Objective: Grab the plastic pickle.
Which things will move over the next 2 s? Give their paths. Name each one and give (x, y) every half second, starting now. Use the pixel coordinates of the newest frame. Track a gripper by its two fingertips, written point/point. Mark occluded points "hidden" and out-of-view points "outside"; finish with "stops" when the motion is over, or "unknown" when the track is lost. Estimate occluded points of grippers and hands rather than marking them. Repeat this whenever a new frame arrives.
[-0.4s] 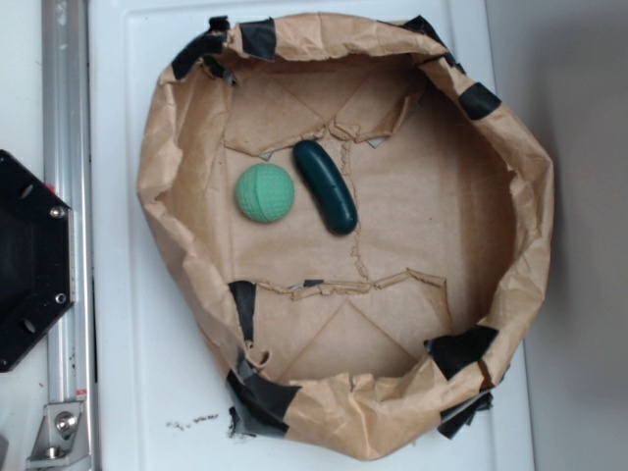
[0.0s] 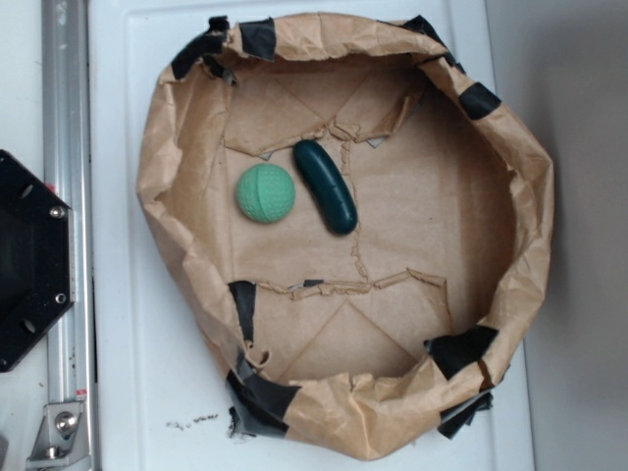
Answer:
black robot gripper: outside (292, 260)/(343, 96) (312, 261)/(343, 112) (308, 251)/(348, 126) (305, 245)/(351, 134)

